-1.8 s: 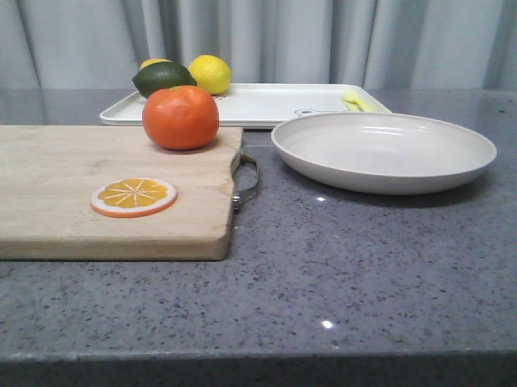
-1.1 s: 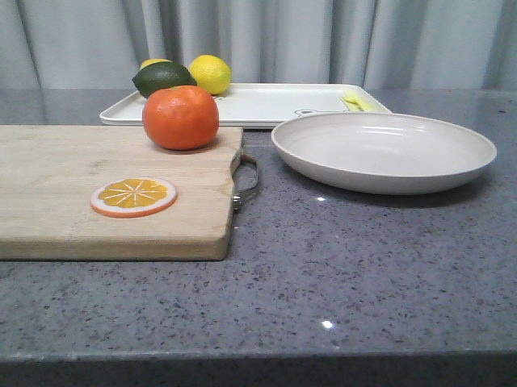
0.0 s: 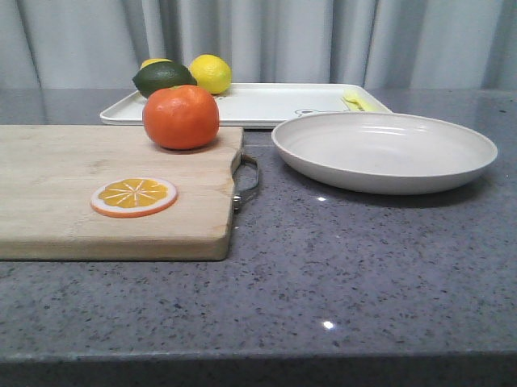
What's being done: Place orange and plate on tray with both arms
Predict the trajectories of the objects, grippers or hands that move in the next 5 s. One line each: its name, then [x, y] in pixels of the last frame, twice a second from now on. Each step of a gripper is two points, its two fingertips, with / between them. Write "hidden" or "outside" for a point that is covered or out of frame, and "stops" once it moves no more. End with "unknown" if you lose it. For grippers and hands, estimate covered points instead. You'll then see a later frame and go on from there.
whole orange: [181, 118] [181, 118] [181, 118] [181, 118] [181, 118] [182, 118] [183, 118] [201, 103] [287, 54] [357, 107] [373, 130]
robot's left gripper: outside outside outside outside [164, 35]/[209, 35] [180, 78]/[223, 82] [186, 111]/[226, 116] [197, 109]/[233, 112] [294, 43]/[335, 42] [374, 108]/[418, 113] [378, 125]/[423, 131]

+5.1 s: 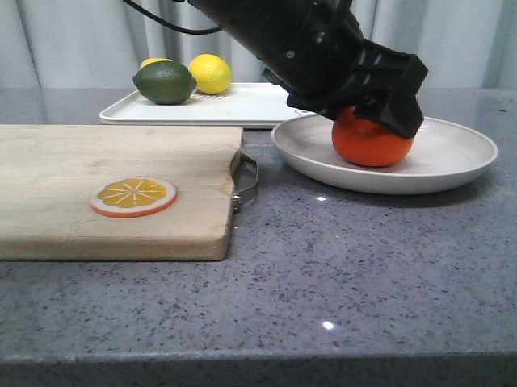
whole orange: [373, 134] [373, 134] [373, 134] [373, 134] [373, 134] [373, 134] [373, 134] [373, 134] [370, 134] [357, 122] [348, 64]
round white plate: [385, 153] [385, 153] [385, 153] [385, 153] [385, 153] [385, 153] [385, 153] [385, 153] [382, 153] [369, 142] [359, 84]
robot's left gripper: [378, 128]/[423, 135] [369, 128]/[432, 140] [320, 18]/[382, 15] outside outside outside outside/[0, 52] stops
robot's right gripper: outside outside outside outside outside outside [515, 74]/outside [459, 103]/outside [424, 137]/[478, 150] [446, 140]/[454, 142] [450, 125]/[453, 126]

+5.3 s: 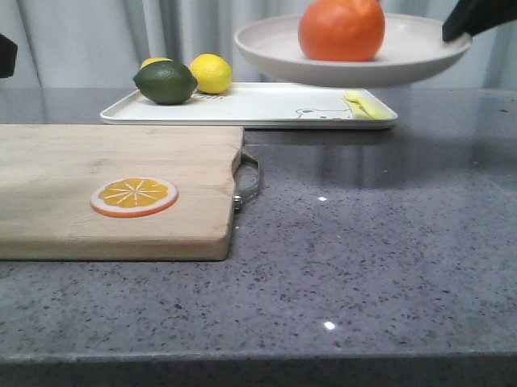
whole orange: [342, 29] [305, 34] [275, 70] [274, 86] stops
round white plate: [353, 50] [312, 49] [280, 83] [278, 98] stops
robot's right gripper: [442, 38]/[445, 39] [369, 27]/[372, 28] [338, 79]/[340, 80] [336, 96]/[338, 97] [323, 84]/[351, 93] outside outside outside outside outside outside

